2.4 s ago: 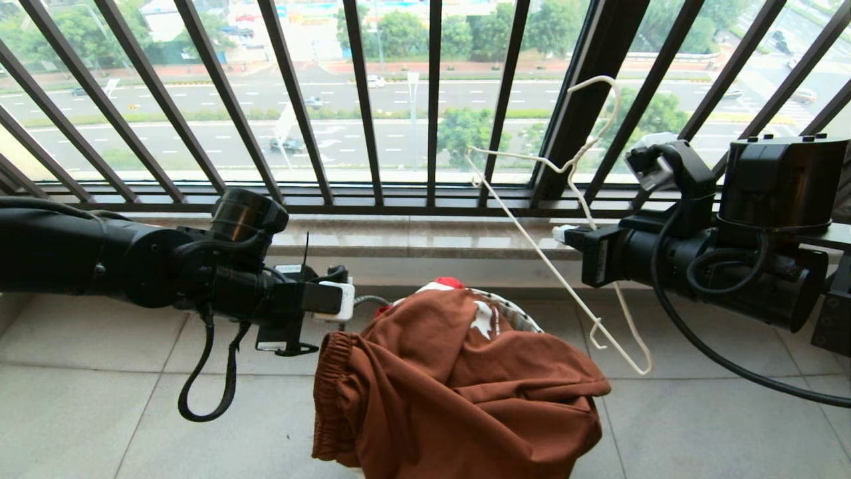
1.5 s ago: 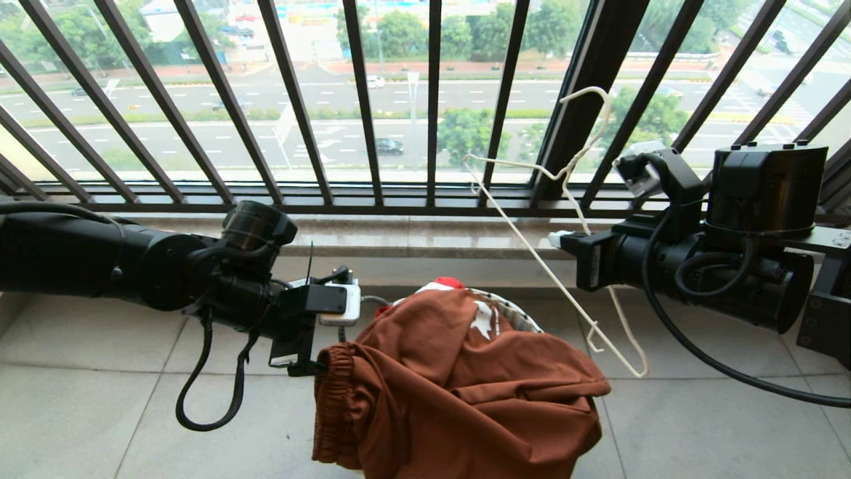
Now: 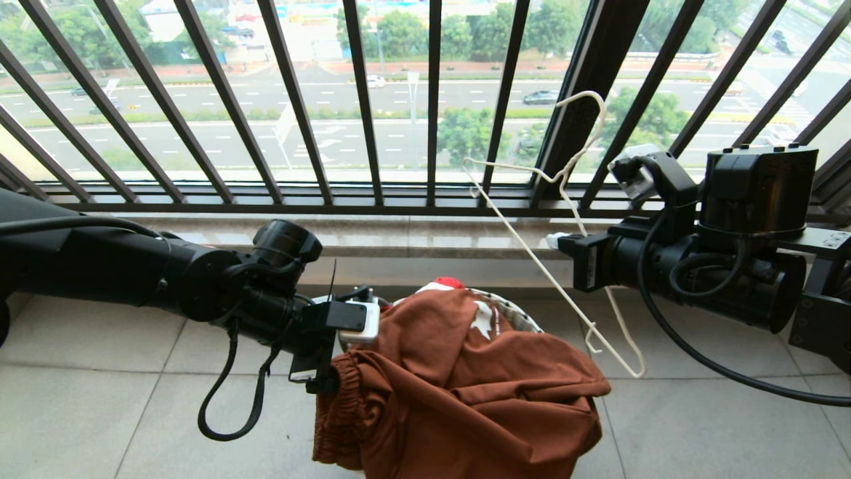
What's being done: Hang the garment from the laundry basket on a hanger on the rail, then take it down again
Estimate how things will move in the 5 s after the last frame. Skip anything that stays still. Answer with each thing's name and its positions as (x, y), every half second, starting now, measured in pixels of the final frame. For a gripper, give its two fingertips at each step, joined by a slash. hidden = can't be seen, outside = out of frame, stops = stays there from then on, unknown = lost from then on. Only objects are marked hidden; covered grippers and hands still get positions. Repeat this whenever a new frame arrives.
brown shorts: (455, 395) (455, 395) (455, 394) (455, 390) (451, 382) (437, 346) (413, 278) (387, 212) (345, 155) (315, 132) (350, 164)
white wire hanger: (564, 230) (564, 230) (567, 226) (574, 213) (583, 199) (599, 176) (640, 138) (673, 108) (685, 98) (690, 101) (690, 118)
robot's left gripper: (365, 320)/(356, 389) (366, 321)/(359, 389) (365, 337)/(363, 362) (380, 312)/(381, 315) (371, 301)/(373, 303) (352, 222)/(354, 223) (339, 113)/(343, 113) (326, 40)/(331, 40) outside outside outside
robot's right gripper: (551, 244)/(554, 243) (551, 243)/(554, 242) (552, 242)/(555, 241) (562, 229)/(565, 228) (568, 222)/(571, 221) (584, 195)/(588, 194) (639, 136)/(641, 137) (674, 115)/(676, 115) (688, 104)/(690, 105) (687, 110)/(690, 111) (700, 109)/(702, 110)

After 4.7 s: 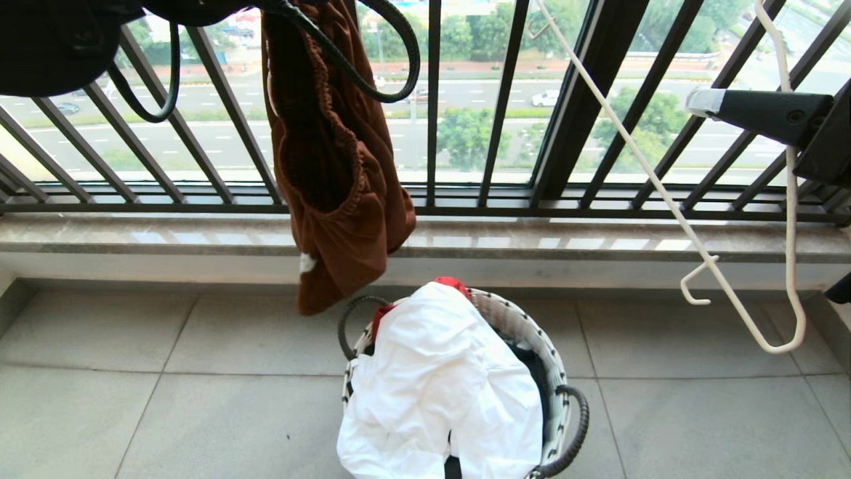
brown shorts: (332, 149) (366, 177) (386, 201) (390, 209) (390, 210) (390, 210) (396, 208) (385, 195) (360, 188) (356, 180) (337, 181)
white wire hanger: (689, 105) (692, 130) (671, 201) (644, 254) (613, 267) (579, 268) (568, 260) (564, 239) (550, 230) (525, 225) (523, 223)
robot's left gripper: outside outside (357, 48)/(362, 49) (357, 53)/(362, 54) (355, 49)/(360, 50) (356, 49)/(360, 51) (370, 50)/(374, 51) (346, 38)/(350, 38) (318, 21)/(323, 22) (300, 7)/(305, 7) (276, 10)/(281, 10)
robot's right gripper: (690, 108)/(693, 109) (699, 115)/(701, 115) (656, 209)/(658, 208) (629, 287)/(630, 283) (567, 314)/(569, 310) (535, 334)/(538, 330) (519, 340)/(522, 336) (533, 278)/(535, 276) (514, 280)/(516, 278) (492, 284)/(493, 281) (499, 277)/(500, 275)

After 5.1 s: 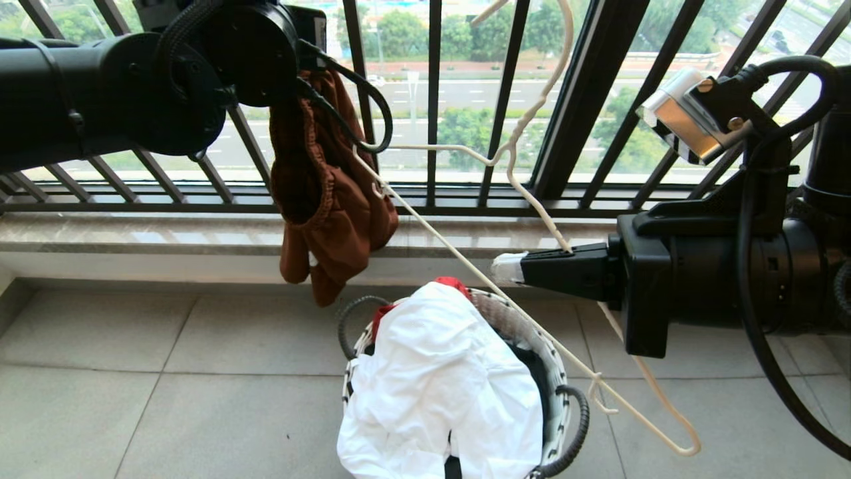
brown shorts: (331, 182) (334, 181) (322, 177) (280, 182) (259, 192) (261, 210) (262, 231) (279, 241) (309, 239) (317, 249) (325, 259)
white wire hanger: (524, 222) (527, 218) (535, 208) (547, 188) (549, 178) (546, 179) (536, 190) (511, 220) (486, 240) (468, 241) (450, 242)
robot's left gripper: (277, 15)/(282, 16) (276, 15)/(281, 15) outside/(263, 0) outside outside outside (193, 9)/(199, 10) (223, 24)/(228, 24) (259, 53)/(263, 53) (273, 64)/(277, 64) (286, 77)/(290, 77)
robot's right gripper: (498, 276)/(499, 274) (499, 274)/(501, 271) (503, 271)/(505, 269) (517, 244)/(519, 242) (529, 224)/(531, 223) (528, 227)/(530, 226) (526, 232)/(527, 231) (497, 274)/(499, 271) (480, 299)/(481, 297) (454, 336)/(455, 332) (443, 292)/(445, 289)

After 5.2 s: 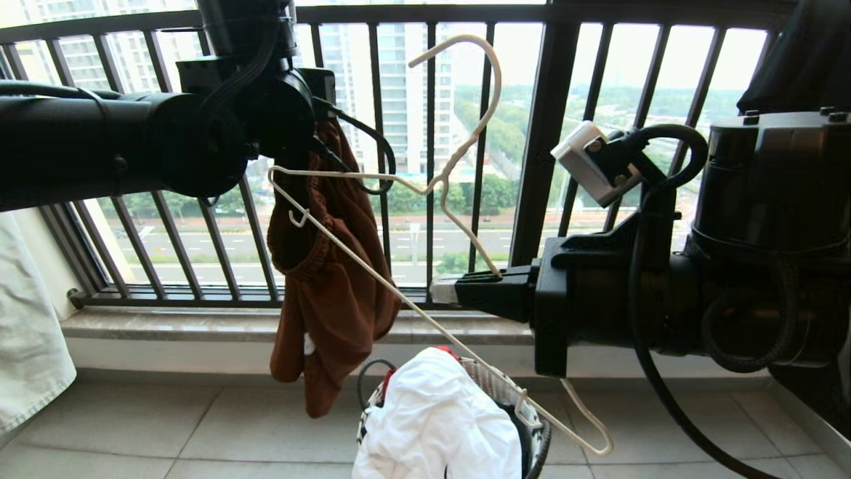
brown shorts: (328, 263) (322, 273) (292, 258) (299, 278) (290, 319) (305, 330) (331, 324) (357, 311) (387, 299) (392, 295) (397, 293)
white wire hanger: (443, 242) (420, 250) (432, 248) (438, 247) (437, 248) (443, 248) (456, 243) (470, 235) (472, 226) (458, 223) (452, 220)
robot's left gripper: (289, 79)/(294, 79) (271, 80)/(275, 81) (239, 55)/(244, 55) (242, 87)/(246, 88) (229, 134)/(233, 135) (255, 153)/(259, 155) (308, 145)/(313, 146) (364, 168)/(368, 168) (409, 160)/(413, 160) (462, 167)/(467, 167) (487, 172)/(492, 173)
robot's right gripper: (439, 290)/(442, 288) (444, 279)/(446, 277) (444, 281)/(446, 279) (449, 266)/(452, 264) (454, 265)/(456, 263) (460, 271)/(462, 269) (489, 244)/(491, 243) (493, 240)/(496, 239) (491, 232)/(493, 231) (482, 229)/(485, 227) (473, 224)/(476, 223)

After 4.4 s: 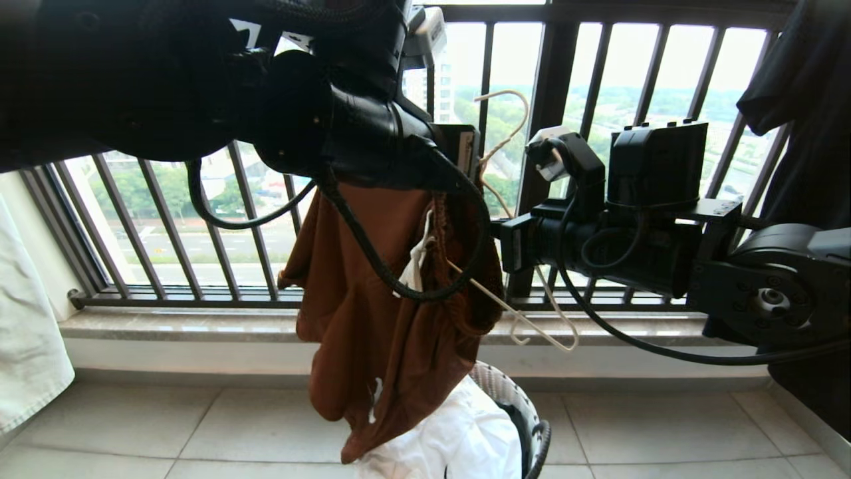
brown shorts: (391, 295) (396, 293) (398, 290) (397, 278) (402, 264) (412, 253) (408, 250) (410, 246) (410, 242) (406, 254) (400, 274)
white wire hanger: (459, 224) (452, 220) (451, 216) (449, 205) (452, 194) (457, 184) (455, 183) (456, 182) (456, 184) (453, 193) (457, 212)
robot's left gripper: (455, 164)/(460, 165) (483, 171)/(487, 171) (489, 174)/(494, 174) (484, 164)/(489, 165) (469, 181)/(474, 182) (460, 184)/(465, 184) (437, 185)/(442, 186) (395, 176)/(452, 190) (274, 142)/(330, 158) (272, 152)/(274, 154) (259, 194)/(260, 198)
robot's right gripper: (484, 227)/(487, 226) (474, 223)/(476, 222) (472, 222)/(475, 222) (461, 212)/(464, 211) (463, 205)/(466, 204) (464, 196)/(467, 195) (464, 197)/(467, 196) (466, 197)/(468, 196) (468, 196)/(470, 196) (464, 214)/(466, 213) (480, 233)/(481, 232)

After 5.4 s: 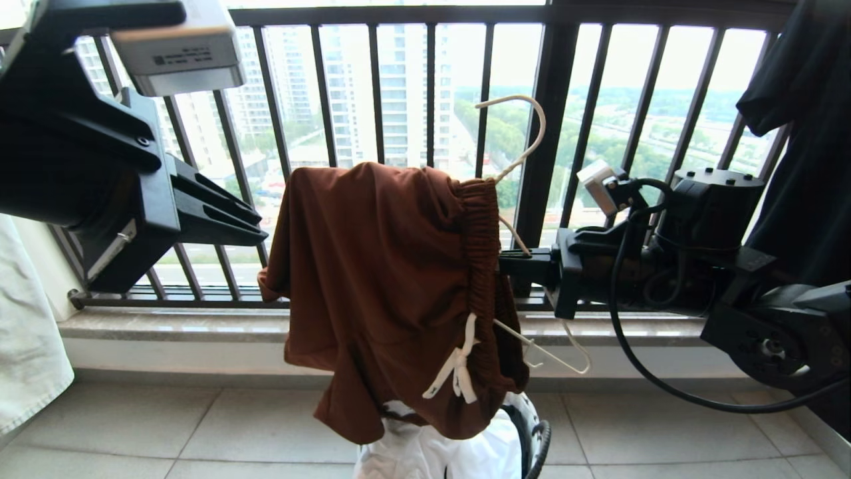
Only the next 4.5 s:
brown shorts: (395, 297) (395, 313) (396, 314) (396, 313) (396, 316) (395, 318) (385, 322) (382, 320) (366, 311) (340, 306)
white wire hanger: (453, 237) (453, 251) (455, 251) (457, 248) (458, 249) (457, 249) (449, 250) (445, 237) (418, 212) (381, 198)
robot's left gripper: (260, 214)/(266, 229) (312, 169)/(329, 234) (394, 162)/(418, 231) (422, 175)/(453, 237) (433, 191)/(463, 251) (442, 206)/(461, 243) (450, 212)/(455, 222) (445, 206)/(450, 216) (414, 192)/(420, 201) (379, 181)/(384, 190)
robot's right gripper: (482, 262)/(483, 261) (481, 276)/(482, 274) (485, 277)/(486, 275) (486, 277)/(486, 274) (486, 277)/(487, 274) (486, 274)/(487, 272) (486, 273)/(487, 270) (484, 281)/(490, 258) (520, 240)/(534, 212) (546, 197)/(556, 188)

